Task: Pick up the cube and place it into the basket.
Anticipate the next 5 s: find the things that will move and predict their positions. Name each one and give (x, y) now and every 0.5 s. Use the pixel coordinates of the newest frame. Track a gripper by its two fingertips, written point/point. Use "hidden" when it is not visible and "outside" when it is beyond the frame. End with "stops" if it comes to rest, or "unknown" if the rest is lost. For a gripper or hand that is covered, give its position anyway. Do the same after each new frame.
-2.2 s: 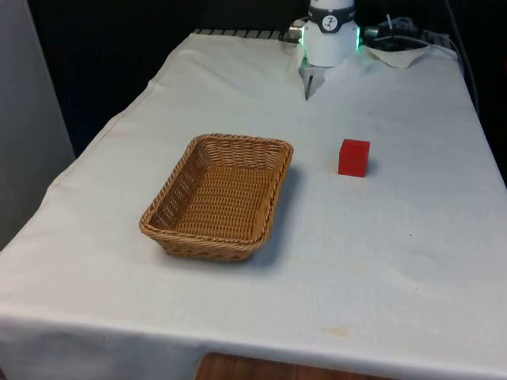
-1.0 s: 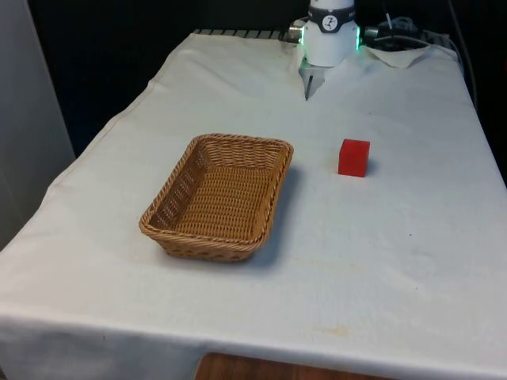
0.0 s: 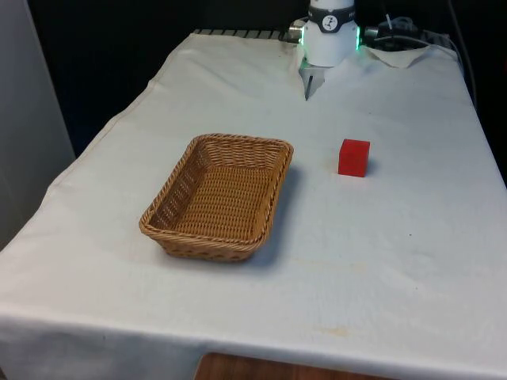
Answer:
black robot gripper: outside outside outside (323, 39)/(385, 36) (330, 56)/(390, 55) (333, 71)/(392, 70) (333, 84)/(391, 83) (337, 92)/(394, 93) (343, 102)/(400, 105) (346, 118)/(400, 122) (343, 128)/(397, 133)

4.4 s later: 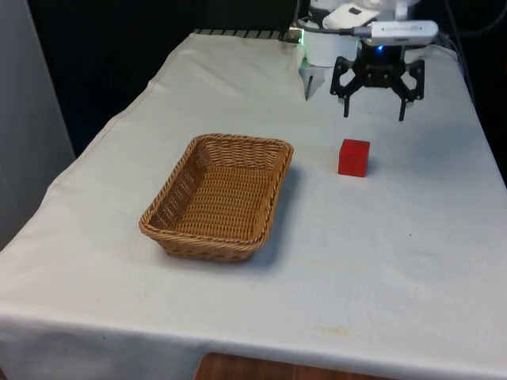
red cube: (354, 158) (354, 158) (354, 158) (354, 158) (354, 158) (354, 158) (353, 158) (351, 158) (351, 151) (354, 135) (357, 120)
black robot gripper: (346, 116)/(401, 120) (344, 126)/(397, 131) (341, 136)/(394, 142) (335, 144)/(387, 150) (322, 148)/(374, 153) (324, 152)/(375, 157) (328, 157)/(373, 162) (331, 162)/(368, 166) (334, 159)/(367, 162) (337, 143)/(370, 146) (339, 127)/(373, 130)

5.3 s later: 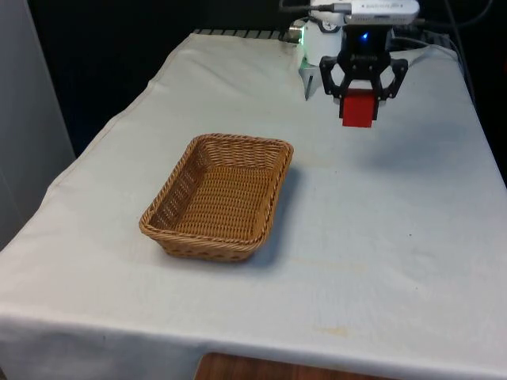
red cube: (358, 108) (361, 90) (364, 72) (366, 64) (364, 56) (354, 50) (331, 58) (309, 65) (284, 71) (262, 79) (242, 86)
black robot gripper: (341, 117)/(375, 120) (343, 99)/(378, 101) (345, 82)/(381, 83) (347, 74)/(383, 75) (345, 66)/(382, 67) (336, 61)/(372, 61) (313, 70)/(350, 69) (291, 76)/(328, 76) (266, 82)/(303, 82) (245, 90)/(281, 91) (225, 97)/(261, 100)

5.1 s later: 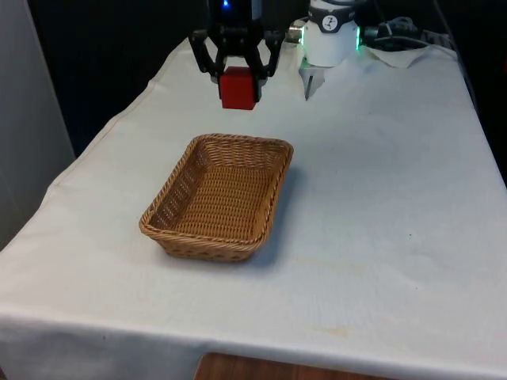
red cube: (238, 88) (221, 97) (220, 100) (222, 110) (224, 127) (227, 144) (229, 164) (231, 177) (231, 181) stops
black robot gripper: (221, 98)/(257, 101) (204, 106)/(239, 111) (202, 109)/(238, 114) (205, 120)/(240, 124) (207, 136)/(243, 141) (210, 152)/(245, 157) (213, 171)/(246, 177) (214, 183)/(247, 189) (208, 181)/(256, 188) (205, 179)/(257, 187) (202, 161)/(255, 167)

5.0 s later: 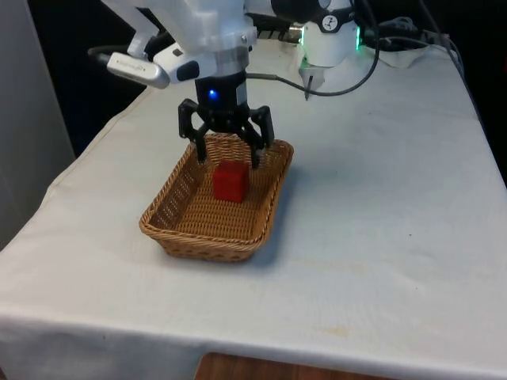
black robot gripper: (202, 161)/(255, 167) (200, 144)/(255, 149) (207, 126)/(264, 129) (219, 116)/(278, 116) (235, 114)/(296, 111) (252, 110)/(314, 105) (269, 102)/(330, 94) (278, 88)/(338, 78) (282, 78)/(340, 67) stops

